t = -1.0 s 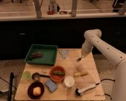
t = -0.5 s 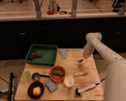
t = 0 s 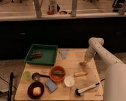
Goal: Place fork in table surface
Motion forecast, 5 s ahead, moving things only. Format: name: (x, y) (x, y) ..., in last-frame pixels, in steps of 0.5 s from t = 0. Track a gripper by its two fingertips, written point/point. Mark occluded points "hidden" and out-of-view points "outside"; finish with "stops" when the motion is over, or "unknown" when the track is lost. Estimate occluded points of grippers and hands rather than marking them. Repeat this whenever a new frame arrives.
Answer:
robot's right gripper: (86, 63)/(86, 62) (87, 65)/(85, 62) (90, 68)/(83, 59) (90, 68)/(83, 59) (91, 67)/(83, 58) stops

